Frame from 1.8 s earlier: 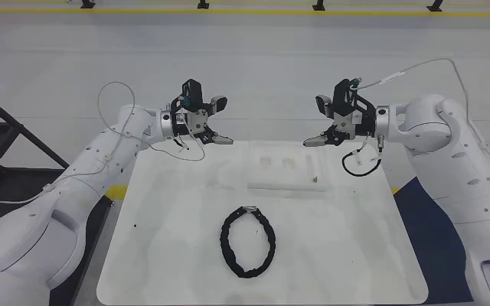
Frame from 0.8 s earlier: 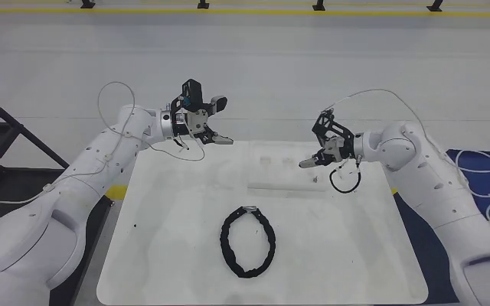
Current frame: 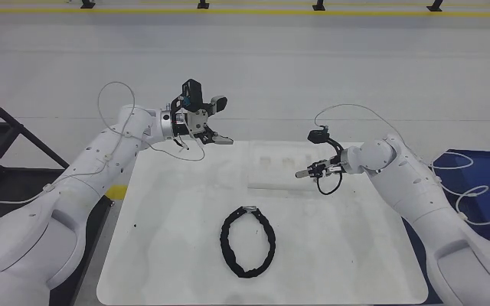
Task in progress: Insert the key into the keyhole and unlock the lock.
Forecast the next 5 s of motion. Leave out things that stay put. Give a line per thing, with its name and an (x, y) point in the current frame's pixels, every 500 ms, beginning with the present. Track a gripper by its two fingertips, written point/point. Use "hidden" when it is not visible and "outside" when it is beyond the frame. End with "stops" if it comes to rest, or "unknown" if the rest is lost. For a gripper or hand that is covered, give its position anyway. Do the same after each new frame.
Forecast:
small silver key: (315, 179) (315, 179) (315, 179) (314, 179) (312, 178) (310, 166) (309, 154) (322, 149) (330, 146) stops
robot's left gripper: (227, 99)/(233, 144) (227, 99)/(233, 144) (227, 99)/(233, 144) (227, 99)/(233, 144) (227, 99)/(233, 144) (227, 99)/(233, 144) (227, 99)/(233, 144) (227, 99)/(233, 144) (227, 100)/(234, 144) (230, 140)/(234, 181) (239, 175)/(236, 219)
robot's right gripper: (296, 176)/(320, 170) (297, 176)/(323, 170) (295, 178)/(326, 178) (300, 181)/(320, 182) (311, 183)/(313, 183) (312, 170)/(313, 170) (307, 156)/(308, 156) (331, 150)/(331, 150) stops

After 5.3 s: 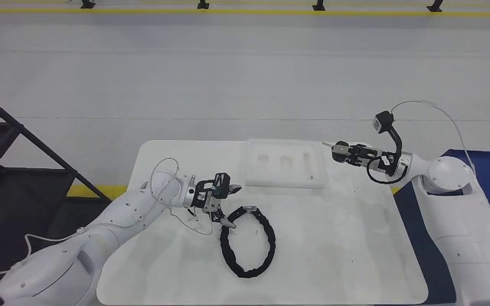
small silver key: (330, 146) (330, 146) (330, 146) (330, 146) (330, 146) (329, 152) (328, 162) (326, 172) (326, 174) (328, 181) (327, 186)
black fabric-covered chain lock: (247, 242) (247, 242) (247, 242) (247, 242) (248, 242) (255, 233) (266, 218) (276, 203) (282, 202) (284, 204) (287, 205)
robot's left gripper: (241, 187)/(235, 229) (241, 187)/(235, 229) (250, 189)/(245, 230) (251, 192)/(245, 231) (252, 198)/(248, 226) (256, 205)/(256, 206) (275, 187)/(275, 188) (290, 181)/(290, 183) (294, 181)/(294, 182) (297, 185)/(296, 187) (305, 189)/(305, 190)
robot's right gripper: (331, 148)/(331, 149) (331, 148)/(331, 149) (331, 148)/(331, 149) (331, 148)/(331, 149) (331, 148)/(331, 149) (331, 148)/(331, 149) (323, 161)/(324, 161) (325, 173)/(326, 173) (326, 176)/(326, 176) (328, 181)/(328, 181) (328, 191)/(328, 191)

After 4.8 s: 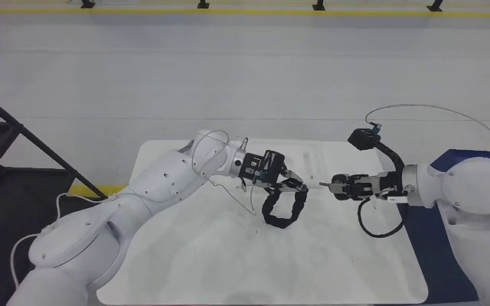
small silver key: (328, 185) (325, 188) (321, 189) (323, 188) (324, 188) (324, 188) (324, 189) (322, 190) stops
black fabric-covered chain lock: (285, 206) (290, 204) (294, 205) (295, 205) (296, 205) (298, 206) stops
robot's left gripper: (303, 186)/(302, 187) (310, 188)/(309, 189) (313, 186)/(312, 188) (314, 186)/(313, 187) (314, 186)/(314, 188) (316, 187)/(315, 189) stops

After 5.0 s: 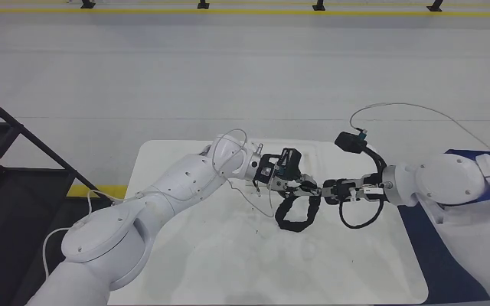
small silver key: (321, 192) (319, 192) (304, 209) (264, 210) (255, 209) stops
black fabric-covered chain lock: (298, 210) (297, 210) (296, 209) (288, 200) (278, 189) (269, 183) (227, 171) (211, 185) (209, 181) stops
robot's left gripper: (317, 190)/(317, 192) (317, 191)/(317, 193) (317, 191)/(316, 193) (301, 177)/(300, 179) (288, 166)/(288, 167) (278, 152)/(278, 154) (235, 149)/(235, 150) (211, 156)/(212, 157) stops
robot's right gripper: (321, 193)/(321, 193) (318, 193)/(318, 193) (316, 191)/(318, 191) (320, 182)/(321, 182) (322, 183)/(323, 183) (321, 192)/(322, 192) (298, 204)/(298, 204) (273, 198)/(273, 198) (272, 198)/(272, 198) (262, 199)/(262, 198) (247, 208)/(250, 195)

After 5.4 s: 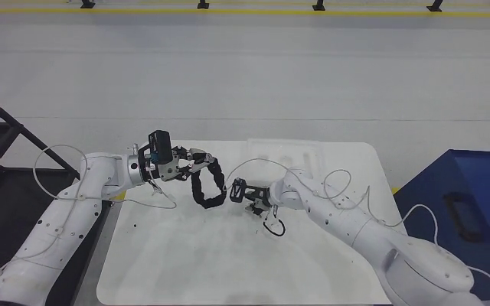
small silver key: (255, 209) (258, 199) (261, 188) (281, 178) (303, 173) (312, 173) stops
robot's right gripper: (246, 211)/(250, 198) (246, 200)/(246, 199) (241, 188)/(241, 187) (279, 174)/(279, 174) (302, 168)/(302, 168) (313, 168)/(314, 167) (317, 165)/(317, 164) (315, 165)/(316, 165) (312, 165)/(312, 165) (313, 167)/(313, 166) (312, 171)/(313, 171)

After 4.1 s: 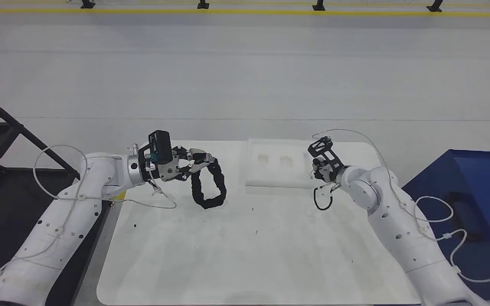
small silver key: (313, 175) (313, 176) (313, 176) (312, 177) (311, 177) (310, 177) (309, 177) (308, 175) (301, 176) (296, 177) (291, 179)
robot's right gripper: (312, 166)/(313, 165) (313, 167)/(313, 167) (312, 170)/(313, 169) (300, 176)/(314, 170) (302, 177)/(318, 172) (303, 180)/(316, 177) (309, 175)/(309, 174) (313, 174)/(314, 173) (297, 173)/(297, 173) (280, 181)/(281, 180) (286, 178)/(286, 178)

